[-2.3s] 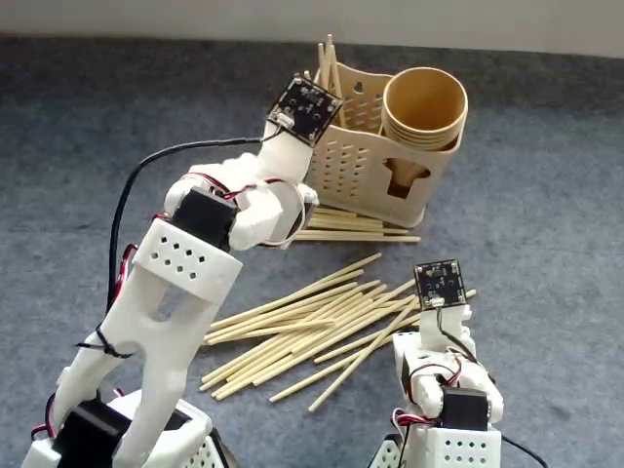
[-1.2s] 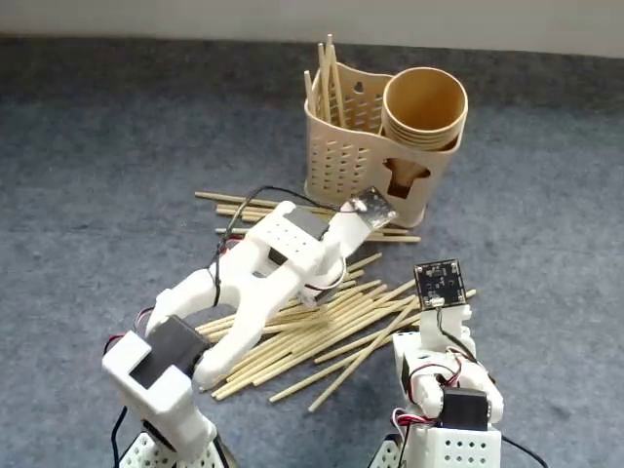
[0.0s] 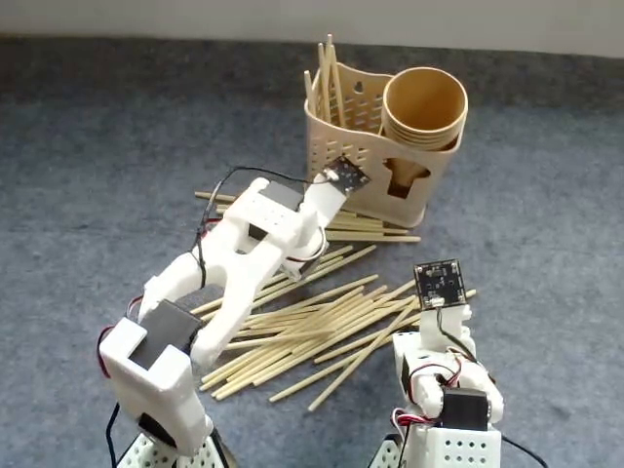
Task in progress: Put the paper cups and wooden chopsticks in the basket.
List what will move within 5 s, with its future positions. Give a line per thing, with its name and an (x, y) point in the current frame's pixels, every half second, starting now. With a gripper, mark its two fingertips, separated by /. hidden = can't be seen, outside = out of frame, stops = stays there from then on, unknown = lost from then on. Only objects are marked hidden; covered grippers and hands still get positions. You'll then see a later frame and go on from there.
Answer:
wooden chopstick: (299, 233) (299, 230) (299, 226) (294, 229) (294, 213) (294, 179) (303, 124) (325, 64) (345, 56) (352, 84) (354, 108)
wooden chopstick: (334, 238) (331, 234) (328, 230) (318, 248) (317, 241) (321, 228) (310, 253) (302, 273) stops
left gripper: (276, 250)/(294, 266) (282, 241)/(298, 255) (289, 232)/(301, 244) (287, 236)/(293, 243) (285, 221)/(292, 227) (285, 191)/(292, 197) (302, 117)/(310, 122) (324, 30)/(335, 34) (343, 15)/(354, 17) (336, 47)/(357, 53) (308, 89)/(342, 99)

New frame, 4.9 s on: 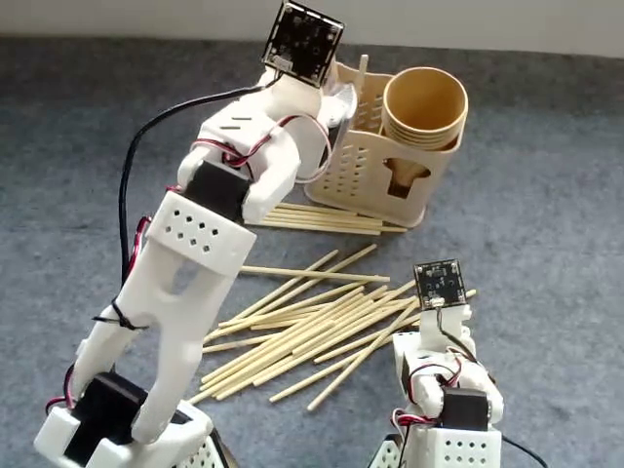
left gripper: (317, 78)/(351, 88) (273, 134)/(305, 146) (236, 191)/(260, 200) (195, 218)/(205, 220) (168, 265)/(176, 266) (163, 290)/(171, 291) (163, 308)/(170, 309) stops
right gripper: (419, 328)/(426, 327) (419, 328)/(426, 327) (419, 328)/(426, 327) (419, 328)/(426, 327) (419, 328)/(426, 327) (425, 326)/(432, 326) (432, 325)/(439, 325) (439, 304)/(447, 305) (443, 290)/(453, 292) (442, 292)/(457, 298) (441, 295)/(462, 304)

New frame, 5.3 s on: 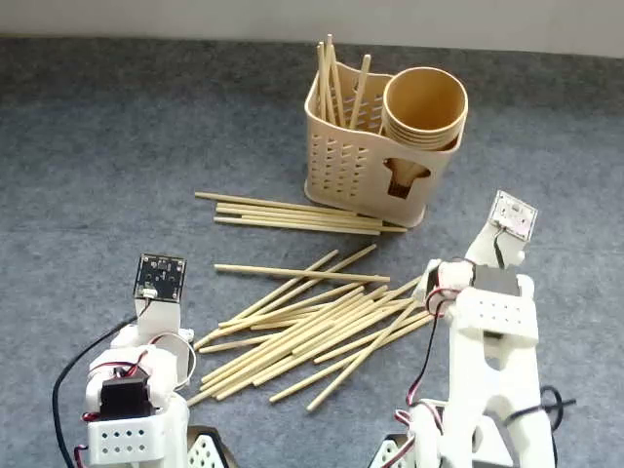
wooden chopstick: (395, 327) (395, 327) (395, 327) (403, 294) (410, 262) (407, 202) (397, 125) (387, 53) (364, 86) (351, 118) (354, 134)
wooden chopstick: (372, 346) (372, 346) (372, 346) (379, 355) (385, 365) stops
right gripper: (441, 296)/(464, 308) (446, 296)/(464, 308) (451, 295)/(463, 307) (457, 258)/(466, 267) (462, 221)/(469, 228) (453, 157)/(460, 161) (435, 76)/(443, 78) (416, 0)/(426, 0) (371, 41)/(381, 40) (342, 75)/(372, 72) (349, 91)/(389, 87)

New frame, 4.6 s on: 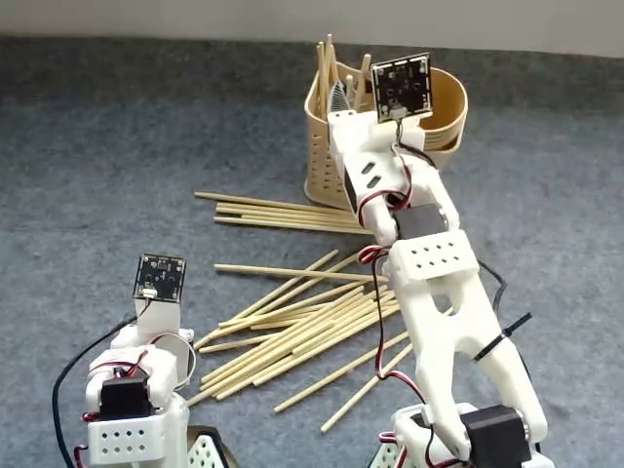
wooden chopstick: (355, 110) (364, 114) (371, 117) stops
wooden chopstick: (349, 125) (355, 137) (365, 146) stops
wooden chopstick: (368, 309) (368, 309) (368, 309) (368, 309) (368, 309) (368, 309) (370, 309) (380, 297) (384, 215) (388, 134) (386, 71)
wooden chopstick: (334, 340) (334, 340) (334, 340) (334, 340) (334, 340) (334, 340) (336, 343) (341, 356) stops
right gripper: (337, 82)/(371, 78) (352, 94)/(393, 90) (386, 202)/(425, 200) (417, 265)/(449, 273) (418, 267)/(444, 278) (418, 269)/(438, 283) (424, 271)/(431, 278) (433, 243)/(439, 249) (424, 152)/(433, 155) (414, 60)/(427, 62) (410, 23)/(421, 23)

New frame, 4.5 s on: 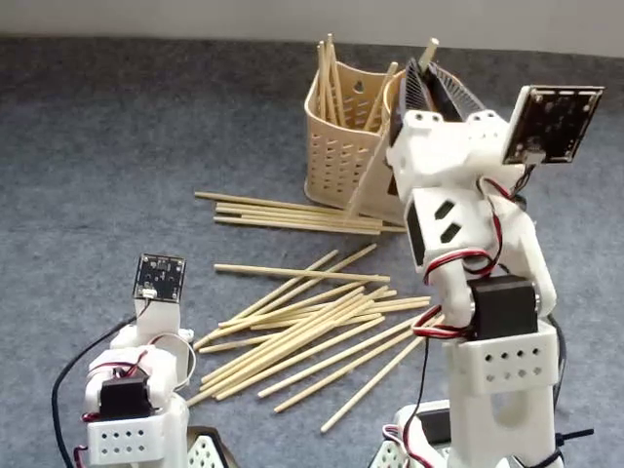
wooden chopstick: (388, 134) (386, 71) (379, 49) (373, 91) (368, 126) (364, 141) stops
right gripper: (414, 60)/(427, 62) (410, 23)/(421, 23) (401, 2)/(412, 3) (387, 35)/(401, 36) (386, 65)/(419, 63) (393, 139)/(434, 140) (395, 248)/(431, 251) (398, 315)/(429, 320) (404, 332)/(427, 341) (407, 334)/(424, 344) (410, 335)/(420, 342)

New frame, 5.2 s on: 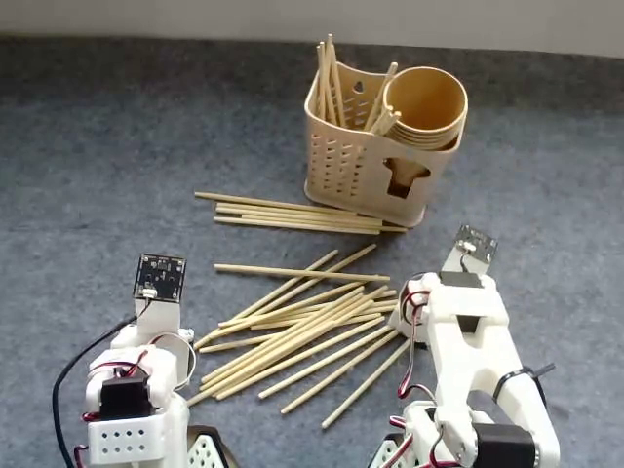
wooden chopstick: (387, 364) (389, 339) (391, 315) (385, 196) (389, 66) (375, 31) (367, 54) (358, 73) (364, 95) (369, 113) (369, 113)
right gripper: (410, 335)/(418, 341) (417, 299)/(424, 304) (424, 263)/(431, 267) (408, 151)/(415, 154) (415, 16)/(427, 19) (398, 0)/(409, 0) (374, 36)/(385, 35) (353, 64)/(365, 63) (349, 101)/(374, 97) (351, 149)/(387, 144) (381, 241)/(413, 243)

